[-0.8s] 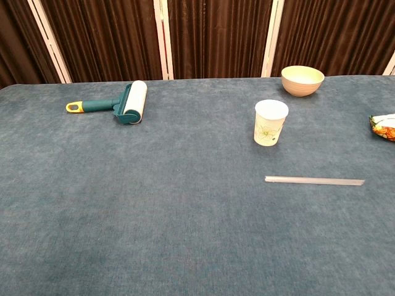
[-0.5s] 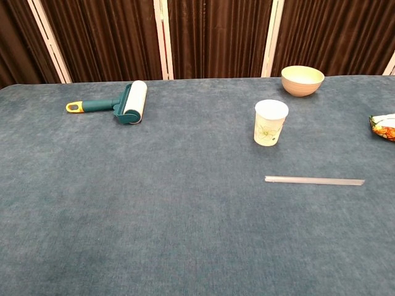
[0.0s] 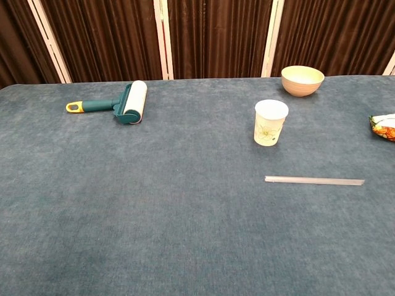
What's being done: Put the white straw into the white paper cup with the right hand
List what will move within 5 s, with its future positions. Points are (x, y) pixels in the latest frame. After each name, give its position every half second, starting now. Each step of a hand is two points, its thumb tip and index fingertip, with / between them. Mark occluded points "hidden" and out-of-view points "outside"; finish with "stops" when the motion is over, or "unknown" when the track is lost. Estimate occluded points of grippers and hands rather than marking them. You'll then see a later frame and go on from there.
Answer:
white translucent straw: (315, 181) (315, 181) (315, 181) (315, 181) (315, 181) (315, 181) (315, 181) (315, 181) (315, 181) (314, 181) (315, 165)
right robot hand: outside outside (316, 144)/(317, 119) (303, 157)/(305, 135) (291, 173)/(293, 159) (287, 180)/(289, 170) (292, 181)/(290, 171) (297, 181)/(293, 170) (298, 185)/(294, 171) (297, 184)/(296, 174) (298, 163)/(299, 157)

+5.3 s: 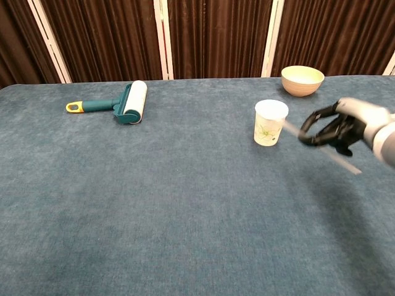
white translucent straw: (317, 144) (329, 54) (308, 33) (276, 50) (270, 60) (277, 66) (266, 89) (263, 101) stops
right robot hand: (301, 139)/(302, 133) (324, 36)/(327, 38) (308, 10)/(312, 13) (274, 32)/(278, 35) (267, 45)/(271, 48) (275, 51)/(278, 54) (269, 60)/(278, 68) (307, 39)/(317, 51) (357, 9)/(365, 21) outside outside

